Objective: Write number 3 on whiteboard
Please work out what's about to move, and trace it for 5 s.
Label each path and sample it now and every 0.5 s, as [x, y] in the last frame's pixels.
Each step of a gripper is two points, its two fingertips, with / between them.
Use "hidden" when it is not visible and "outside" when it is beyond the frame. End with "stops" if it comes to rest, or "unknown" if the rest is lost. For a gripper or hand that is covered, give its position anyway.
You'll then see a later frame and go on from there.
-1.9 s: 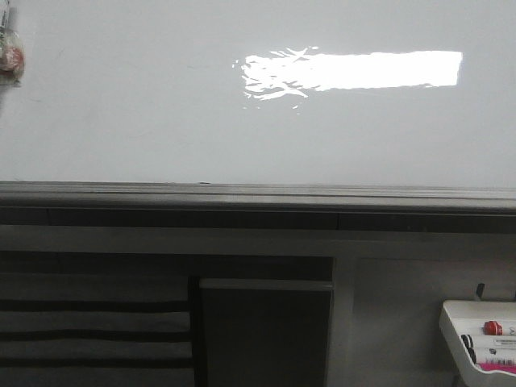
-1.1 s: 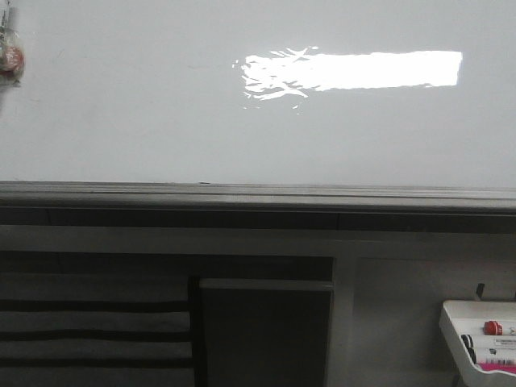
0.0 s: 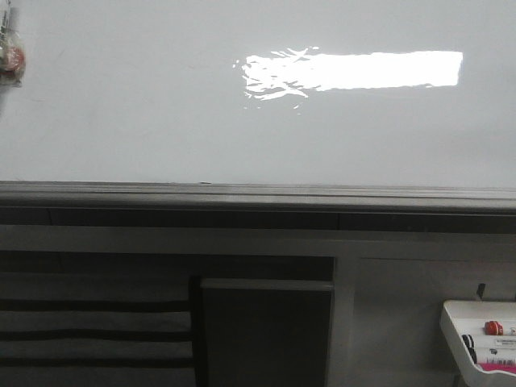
black whiteboard marker with taped red magnet: [2, 48] [2, 48] [2, 48] [2, 48] [2, 48] [4, 47] [6, 45] [9, 42] [39, 43] [74, 45] [141, 39]
left gripper: outside outside outside outside outside outside outside [3, 90]/[14, 53] [25, 96]/[31, 61] [51, 104]/[53, 70] [108, 111]/[108, 73]

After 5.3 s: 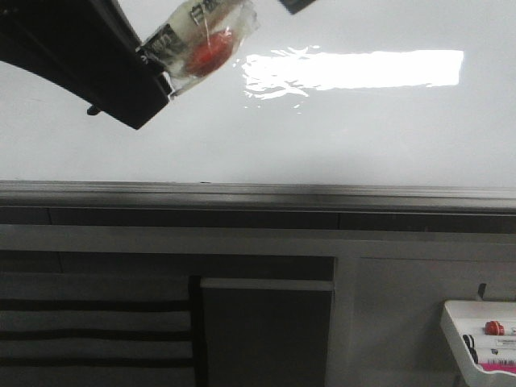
black whiteboard marker with taped red magnet: [192, 32] [192, 32] [194, 31] [220, 35] [337, 28] [469, 30] [388, 16] [315, 23] [311, 40] [317, 70] [308, 117]
left gripper: [153, 115]/[153, 73] [153, 115]/[153, 73] [155, 113]/[156, 71] [154, 97]/[158, 56] [148, 79]/[155, 39] outside outside outside outside outside outside
right gripper: [290, 10]/[270, 0] [259, 17]/[240, 0] [242, 20]/[223, 0] [264, 26]/[243, 6] [295, 36]/[271, 14] [514, 31]/[502, 11] outside [325, 28]/[305, 16] [341, 28]/[321, 16] [347, 59]/[327, 47] [337, 108]/[317, 98]

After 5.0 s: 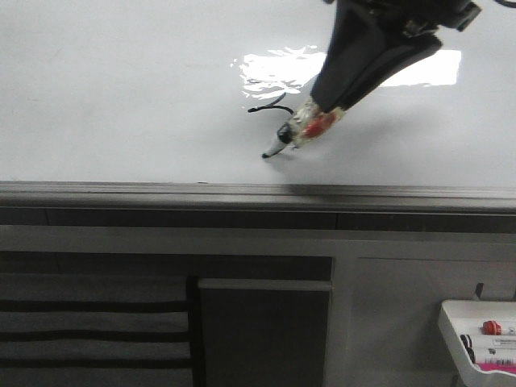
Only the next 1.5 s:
black whiteboard marker with taped red magnet: [308, 117] [288, 57] [296, 1] [254, 0]
right gripper: [337, 109]/[318, 98] [316, 62]/[294, 48] outside outside

